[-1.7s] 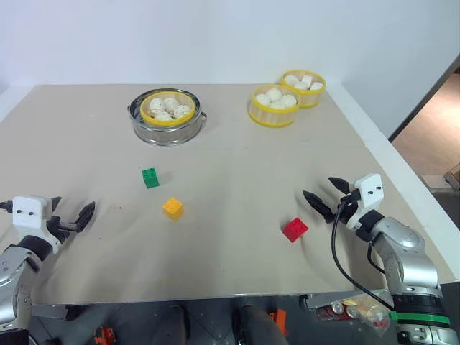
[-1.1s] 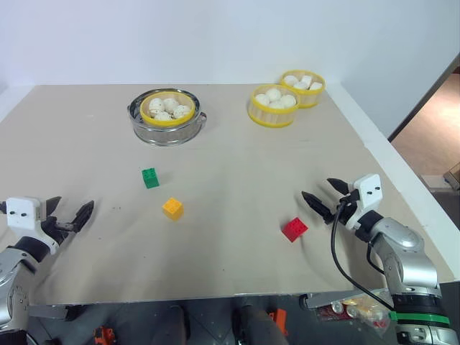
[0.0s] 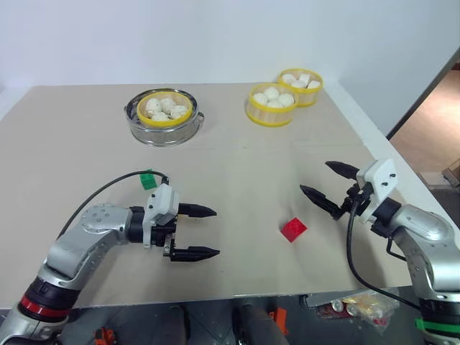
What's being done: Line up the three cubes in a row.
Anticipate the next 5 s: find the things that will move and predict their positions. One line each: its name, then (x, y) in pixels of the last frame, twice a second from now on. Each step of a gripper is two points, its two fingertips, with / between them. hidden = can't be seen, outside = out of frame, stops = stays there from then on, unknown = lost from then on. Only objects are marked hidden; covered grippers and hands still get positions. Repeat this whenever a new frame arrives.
red cube: (293, 230) (294, 229) (295, 229) (276, 203) (249, 201) (240, 202) stops
left gripper: (217, 214)/(220, 252) (221, 213)/(225, 251) (225, 211)/(231, 249) (213, 205)/(222, 240) (190, 202)/(206, 230) (181, 199)/(200, 226) (170, 185)/(191, 209) (146, 166)/(166, 187) (129, 155)/(145, 176) (143, 167)/(153, 184) (148, 172)/(154, 185)
right gripper: (325, 162)/(300, 185) (310, 189)/(291, 205) (295, 216)/(283, 225) (271, 192)/(264, 205) (241, 193)/(240, 207) (230, 194)/(232, 210) (231, 175)/(232, 200) (232, 159)/(230, 190) (235, 151)/(230, 185) (241, 151)/(234, 184) (242, 150)/(236, 183)

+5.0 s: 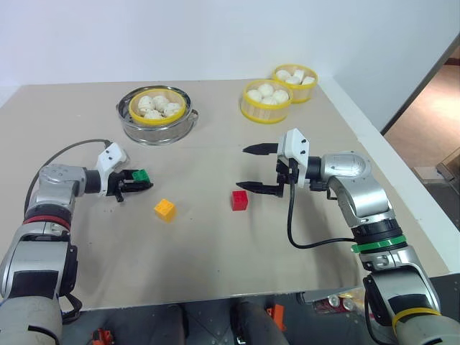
green cube: (142, 179) (169, 189) (197, 199) (207, 206) (205, 206) stops
left gripper: (148, 172)/(154, 185) (175, 182)/(180, 196) (201, 191)/(207, 207) (212, 197)/(216, 214) (209, 198)/(214, 215) (209, 192)/(213, 220) (195, 183)/(204, 212) (178, 175)/(192, 200) (162, 166)/(180, 189) (155, 179)/(176, 200) (159, 192)/(182, 208)
right gripper: (242, 150)/(236, 183) (243, 159)/(240, 193) (245, 168)/(245, 202) (246, 171)/(247, 206) (246, 170)/(247, 206) (246, 171)/(247, 206) stops

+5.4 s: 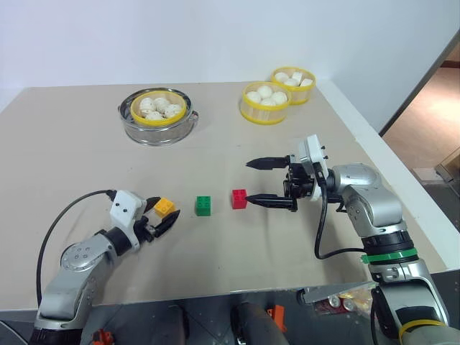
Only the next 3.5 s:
left gripper: (161, 198)/(180, 210) (165, 203)/(172, 211) (170, 203)/(175, 216) (175, 201)/(180, 215) (177, 202)/(181, 216) (177, 202)/(180, 217) (176, 202)/(179, 217) (173, 202)/(176, 217)

